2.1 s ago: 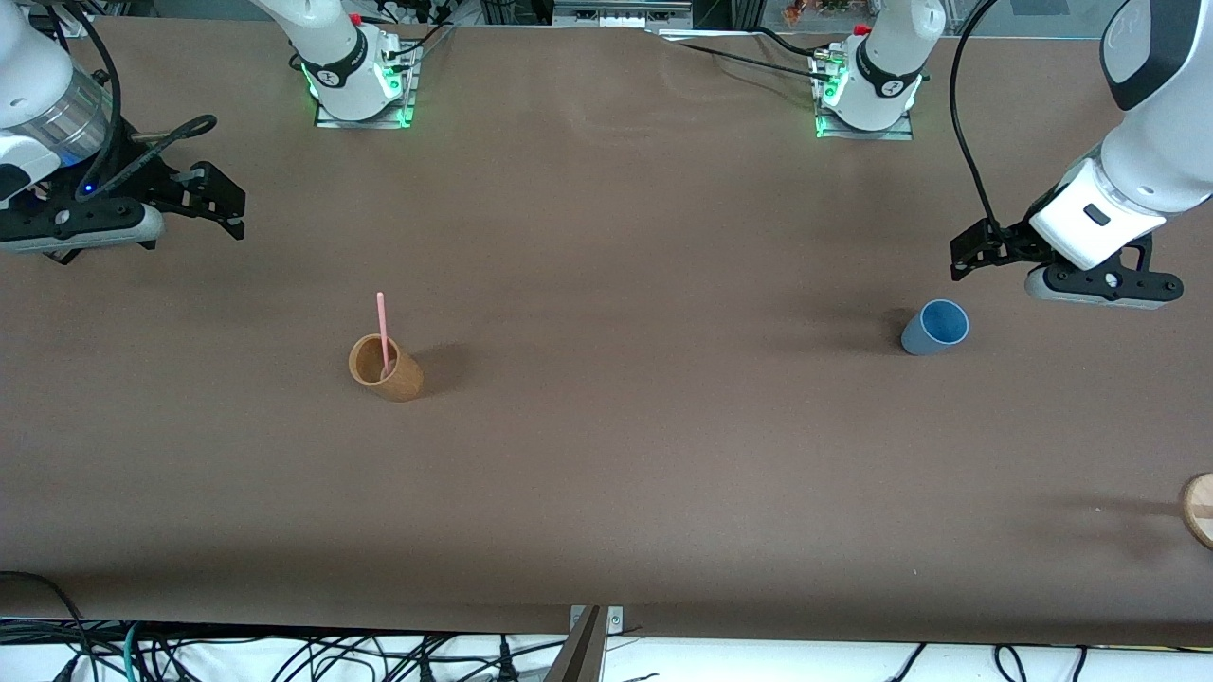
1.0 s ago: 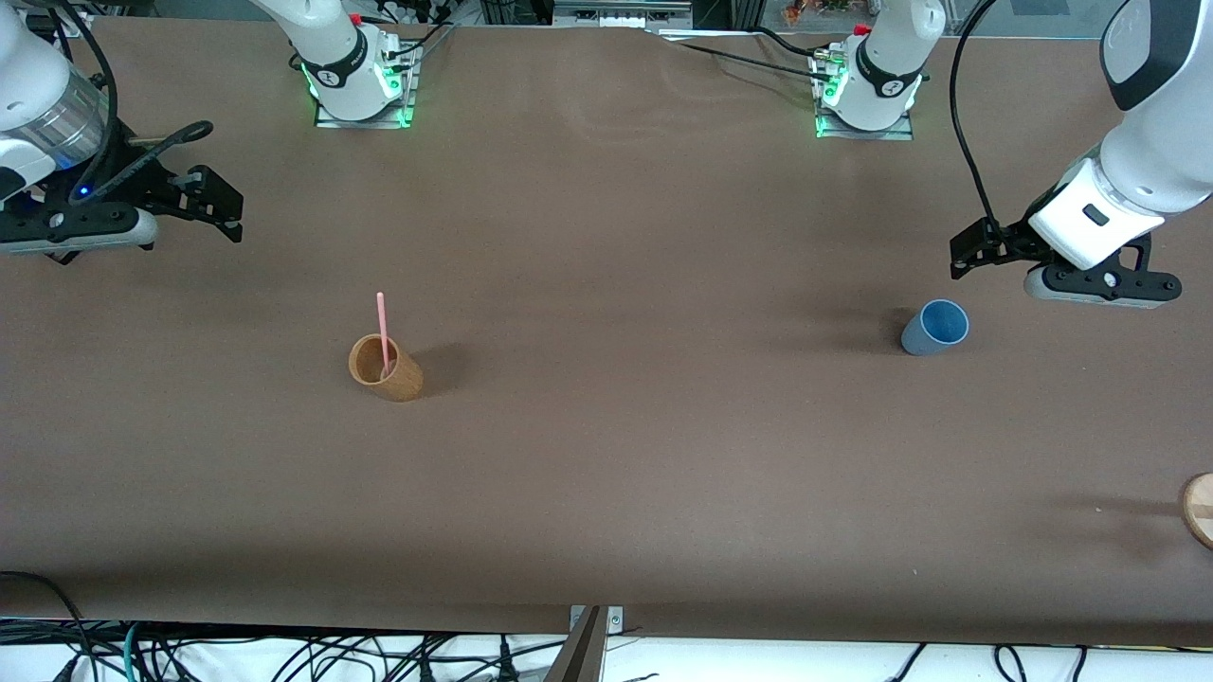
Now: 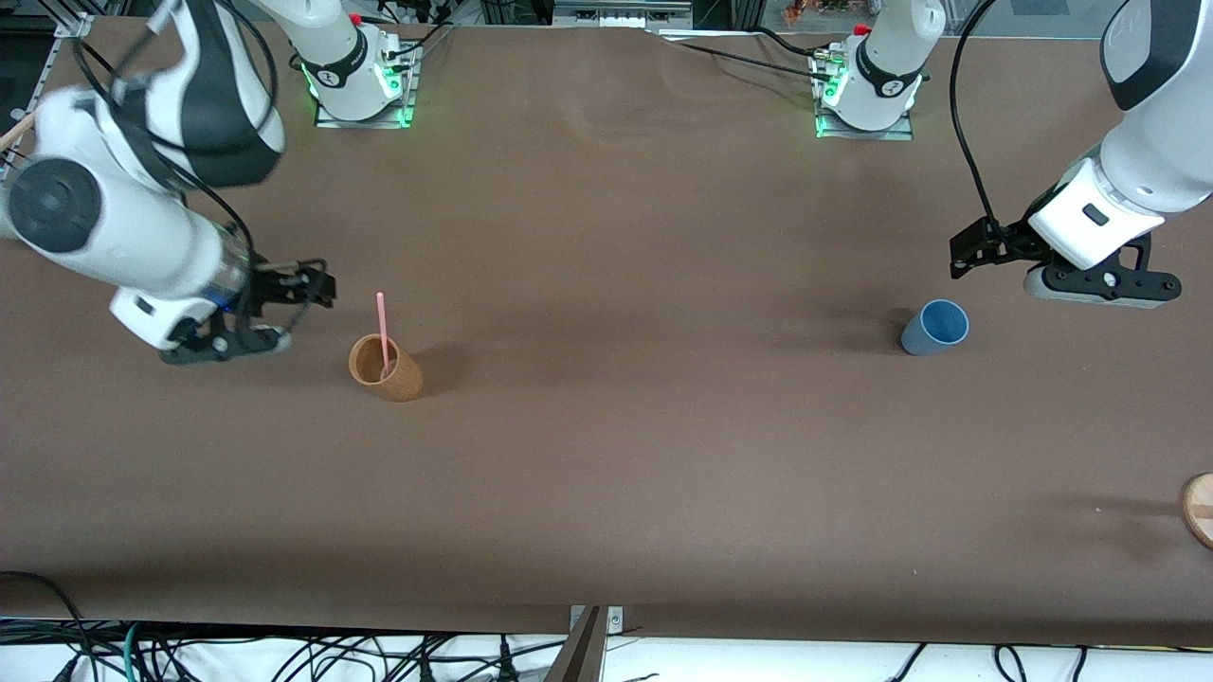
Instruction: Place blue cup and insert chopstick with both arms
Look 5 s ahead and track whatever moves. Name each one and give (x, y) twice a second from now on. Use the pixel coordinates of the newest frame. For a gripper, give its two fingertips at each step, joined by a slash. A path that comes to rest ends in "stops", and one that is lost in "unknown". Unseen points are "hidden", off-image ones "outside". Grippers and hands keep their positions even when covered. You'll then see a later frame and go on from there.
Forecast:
pink chopstick: (385, 343) (385, 343) (385, 343) (385, 343) (387, 343) (390, 343) (382, 327) (354, 276) (327, 229) stops
robot's right gripper: (262, 310)/(326, 301) (327, 334)/(384, 332) (355, 339)/(396, 341) (364, 332)/(395, 335) (372, 330)/(391, 332) (385, 330)/(389, 330) (381, 327)/(386, 327) (345, 270)/(351, 271) (319, 211)/(324, 211) stops

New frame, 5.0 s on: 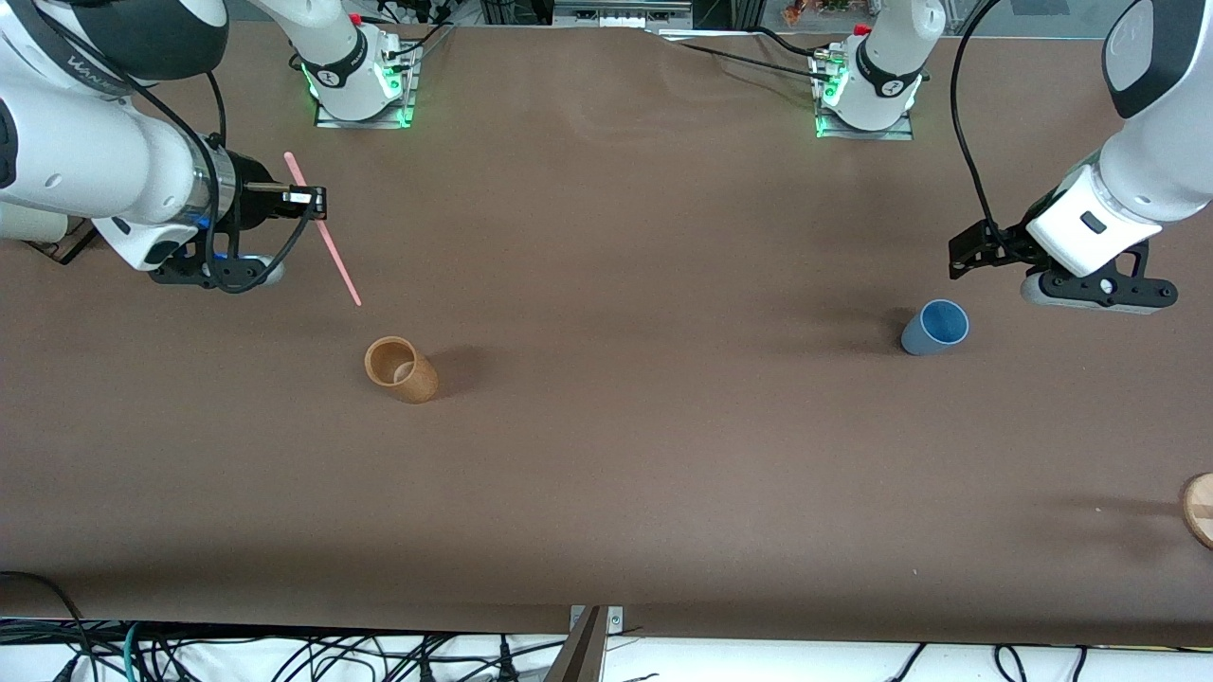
pink chopstick: (324, 229) (329, 235) (333, 241) (337, 246) (336, 245) (336, 244) (339, 252) (408, 247) (490, 239) (573, 231) (644, 245)
blue cup: (934, 328) (934, 328) (934, 328) (934, 328) (899, 338) (759, 319) (673, 316) (659, 317) stops
robot's left gripper: (954, 271)/(1025, 278) (966, 321)/(1031, 325) (962, 327)/(1016, 343) (943, 327)/(969, 338) (926, 346)/(929, 347) (780, 331)/(783, 332) (686, 314)/(689, 315) (660, 317)/(688, 329) (746, 290)/(807, 308) (937, 312)/(1008, 325) (991, 279)/(1064, 285)
robot's right gripper: (316, 212)/(322, 212) (317, 213)/(323, 213) (321, 217)/(327, 217) (331, 229)/(336, 230) (329, 227)/(334, 228) (328, 227)/(333, 228) (333, 238)/(338, 238) (338, 237)/(343, 238) (414, 213)/(420, 214) (572, 215)/(577, 217) (653, 228)/(658, 231)

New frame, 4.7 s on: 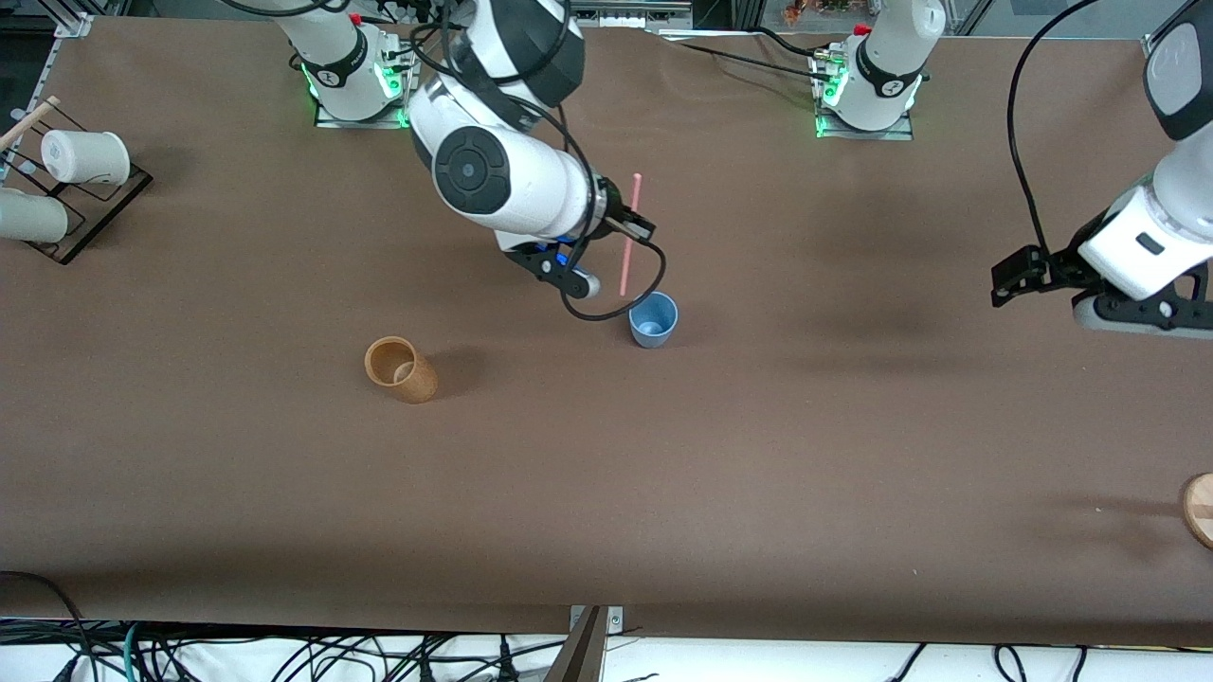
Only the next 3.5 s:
pink chopstick: (631, 235) (656, 255) (657, 272) (655, 279) (653, 287) stops
robot's left gripper: (995, 299)/(1068, 306) (986, 277)/(1060, 283) (986, 275)/(1059, 281) stops
robot's right gripper: (629, 219)/(633, 221) (658, 239)/(663, 242) (661, 253)/(665, 255) (650, 258)/(672, 275) (576, 259)/(626, 289) (341, 288)/(405, 293) (230, 275)/(300, 262) (223, 271)/(294, 257)

